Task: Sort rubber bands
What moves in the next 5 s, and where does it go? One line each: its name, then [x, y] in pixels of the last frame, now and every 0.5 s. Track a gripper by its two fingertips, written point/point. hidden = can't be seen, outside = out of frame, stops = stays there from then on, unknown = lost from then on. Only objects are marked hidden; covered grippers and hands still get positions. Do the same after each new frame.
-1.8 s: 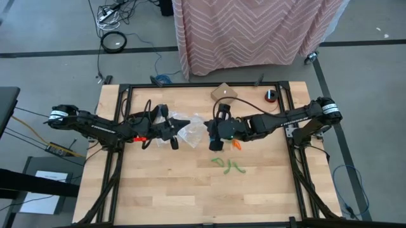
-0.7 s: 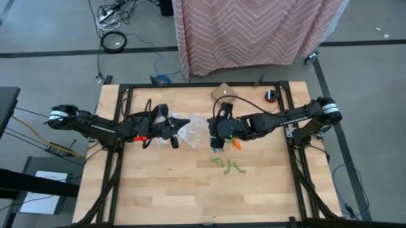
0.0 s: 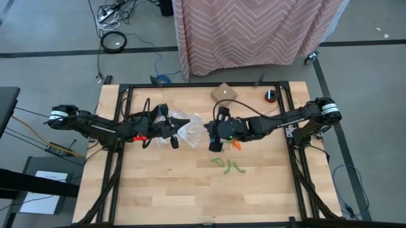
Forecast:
robot's right gripper: [204, 126]/[204, 126] [202, 123]/[202, 123] [202, 117]/[202, 117] [197, 123]/[197, 123] [197, 132]/[197, 132] [201, 123]/[201, 122] [197, 130]/[201, 118] [197, 131]/[202, 116] [197, 131]/[201, 116] [199, 139]/[202, 124] [210, 138]/[214, 124]

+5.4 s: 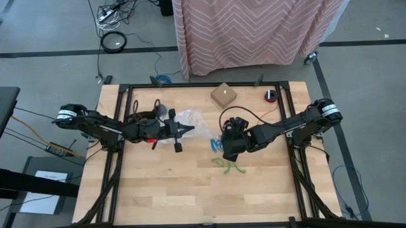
blue rubber band: [220, 148] [220, 148] hidden hidden hidden hidden hidden [225, 159] stops
robot's left gripper: [195, 127]/[195, 127] [189, 129]/[189, 129] [181, 129]/[181, 129] stops
robot's right gripper: [225, 143]/[229, 131] [235, 148]/[239, 136] [219, 145]/[224, 134] [219, 150]/[224, 140] [219, 150]/[222, 144] [217, 145]/[217, 145] [220, 140]/[220, 140] [226, 151]/[226, 149] [227, 150]/[228, 146] [224, 154]/[225, 148] [221, 157]/[222, 151]

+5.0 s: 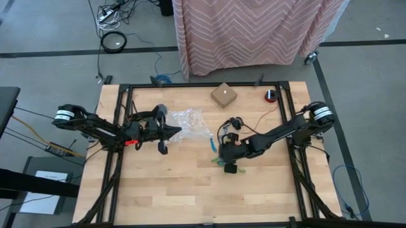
clear plastic bag: [193, 129] [193, 129] [193, 129] [192, 129] [186, 128] [184, 128] [187, 127] [190, 127] stops
blue rubber band: hidden hidden [204, 142] [198, 124] [191, 115] [187, 118] [190, 122] [193, 127] [193, 130] [193, 132] [194, 135]
robot's right gripper: [221, 157]/[222, 151] [223, 152]/[223, 151] [214, 146]/[214, 146] [197, 118]/[197, 118] [190, 112]/[190, 112] [188, 112]/[188, 112] [188, 116]/[188, 116] [194, 124]/[194, 124] [193, 127]/[193, 127] [194, 127]/[194, 127] [194, 133]/[194, 133]

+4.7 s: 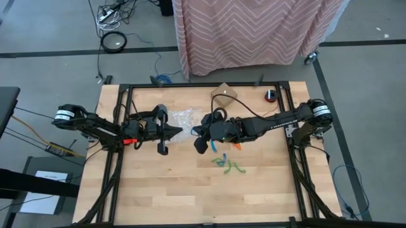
clear plastic bag: [192, 127] [192, 128] [191, 129] [188, 134] [186, 139] [183, 143] [189, 132] [193, 129] [196, 135] [198, 147] [198, 160]
blue rubber band: [193, 132] [194, 137] [193, 136] [192, 139] [191, 143] [190, 144] [192, 140] [197, 135] [197, 135] [199, 143] [199, 150]
robot's left gripper: [182, 129]/[182, 129] [182, 129]/[182, 129] [183, 128]/[183, 128] [188, 129]/[188, 129] [190, 128]/[190, 128] [188, 126]/[188, 126] [186, 123]/[186, 123] [185, 124]/[185, 124] [187, 128]/[187, 128] [185, 138]/[185, 138] [185, 143]/[185, 143]
robot's right gripper: [194, 128]/[194, 128] [194, 134]/[194, 134] [191, 134]/[191, 134] [190, 133]/[190, 133] [189, 140]/[189, 140] [187, 141]/[187, 141] [190, 136]/[190, 136] [194, 130]/[194, 130] [195, 130]/[195, 130] [197, 137]/[197, 137] [197, 146]/[197, 146]

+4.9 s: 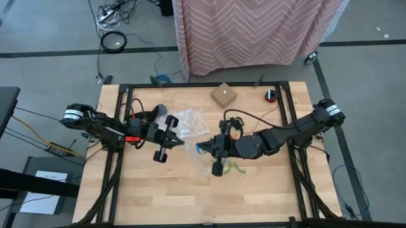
clear plastic bag: [198, 160] [198, 160] [199, 160] [199, 159] [200, 157] [199, 156] [196, 154] [191, 151] [187, 148] [195, 143] [202, 139]
blue rubber band: [199, 149] [197, 155] [194, 160] [195, 160] [196, 157] [198, 154] [195, 152] [192, 151] [189, 149] [194, 143] [200, 136]
robot's left gripper: [184, 143]/[184, 143] [184, 143]/[184, 143] [185, 143]/[185, 143] [184, 144]/[184, 144] [185, 143]/[185, 143] [185, 143]/[185, 143] [186, 141]/[186, 141] [187, 140]/[187, 140] [193, 140]/[193, 140] [194, 137]/[194, 137] [197, 130]/[197, 130]
robot's right gripper: [197, 145]/[197, 145] [196, 152]/[196, 152] [190, 155]/[190, 155] [192, 155]/[192, 155] [193, 152]/[193, 152] [196, 150]/[196, 150] [194, 151]/[194, 151] [191, 152]/[191, 152] [187, 144]/[187, 144] [193, 139]/[193, 139] [198, 130]/[198, 130]

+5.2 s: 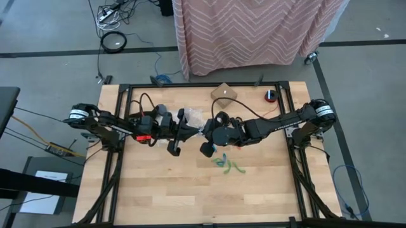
clear plastic bag: [206, 137] [209, 137] [212, 138] [214, 141] [210, 138] [204, 137] [203, 146] [202, 142] [203, 137] [205, 141] [206, 140]
blue rubber band: [202, 134] [205, 137] [208, 140] [211, 141] [205, 142] [198, 141] [195, 147] [195, 142] [197, 139] [199, 142] [201, 141]
robot's left gripper: [199, 131]/[199, 131] [200, 131]/[200, 131] [202, 123]/[202, 123] [203, 124]/[203, 124] [201, 118]/[201, 118] [192, 120]/[192, 120] [190, 133]/[190, 133] [190, 128]/[190, 128] [191, 122]/[191, 122] [192, 127]/[192, 127] [195, 132]/[195, 132]
robot's right gripper: [200, 130]/[200, 130] [198, 136]/[199, 132] [204, 138]/[206, 133] [214, 136]/[216, 131] [230, 136]/[232, 131] [232, 148]/[235, 143] [229, 149]/[231, 144] [221, 158]/[223, 153] [214, 150]/[217, 145] [213, 145]/[215, 141] [212, 138]/[212, 138]

